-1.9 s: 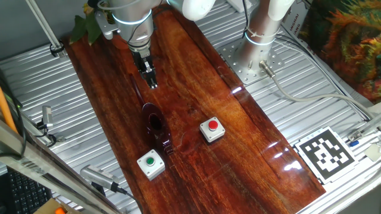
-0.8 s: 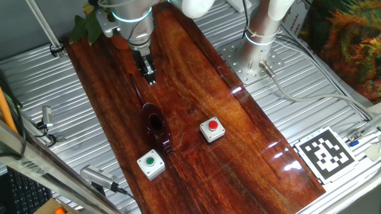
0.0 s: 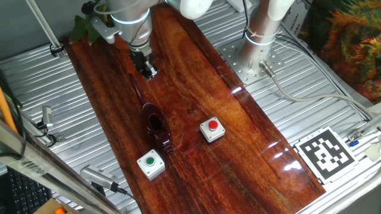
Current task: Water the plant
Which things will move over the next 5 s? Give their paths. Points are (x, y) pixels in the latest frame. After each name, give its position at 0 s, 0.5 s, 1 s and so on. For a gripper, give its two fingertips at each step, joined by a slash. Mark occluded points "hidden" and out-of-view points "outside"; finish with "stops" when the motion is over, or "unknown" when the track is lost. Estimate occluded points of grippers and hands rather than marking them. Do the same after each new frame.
gripper: (149, 80)/(149, 80) (150, 80)/(150, 80) (150, 80)/(150, 80) (151, 80)/(151, 80) (155, 89)/(155, 89) (151, 101)/(151, 101) (150, 110)/(150, 110) (152, 111)/(152, 111) (152, 115)/(152, 115) stops

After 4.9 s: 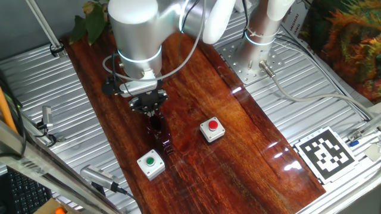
gripper: (152, 115)/(152, 115) (152, 115)/(152, 115) (152, 115)/(152, 115) (152, 115)/(152, 115) (153, 118)/(153, 118) (157, 121)/(156, 121) (163, 119)/(153, 123) (169, 120)/(154, 125) (172, 119)/(156, 125) (175, 120)/(159, 125) (176, 120)/(160, 125)

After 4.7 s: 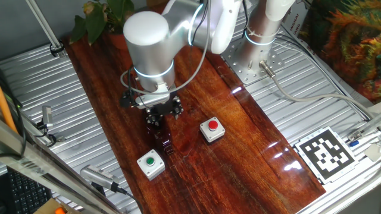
dark purple watering can: (155, 125) (156, 125) (156, 125) (156, 125) (158, 124) (158, 124) (158, 123) (158, 123) (157, 122) (154, 114) (151, 106)
gripper: (176, 118)/(161, 124) (175, 119)/(160, 125) (173, 120)/(163, 124) (173, 121)/(163, 124) (171, 121)/(165, 123) (170, 122)/(166, 123) (170, 120)/(166, 122) (169, 119)/(165, 121) (168, 116)/(163, 118) (165, 109)/(160, 111) (161, 101)/(157, 102)

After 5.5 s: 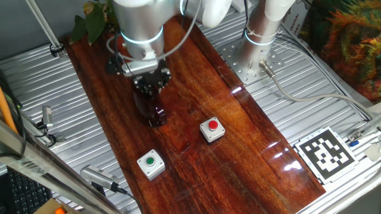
dark purple watering can: (148, 99) (147, 88) (148, 78) (147, 72) (147, 67) stops
gripper: (159, 94)/(155, 95) (158, 84)/(153, 85) (158, 74)/(153, 75) (157, 67)/(153, 68) (158, 60)/(153, 61) (157, 60)/(153, 62) (158, 59)/(154, 61) stops

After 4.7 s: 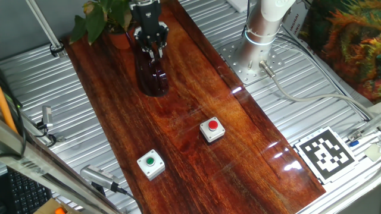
dark purple watering can: (150, 69) (149, 69) (149, 68) (148, 68) (148, 68) (148, 67) (148, 66) (146, 63) (142, 60) (138, 57) (138, 55)
gripper: (160, 58)/(155, 59) (160, 58)/(156, 59) (160, 58)/(155, 59) (159, 59)/(154, 60) (159, 59)/(154, 60) (159, 59)/(155, 59) (159, 59)/(154, 59) (157, 57)/(153, 57) (152, 54)/(147, 54) (149, 52)/(144, 53) (147, 47)/(143, 48)

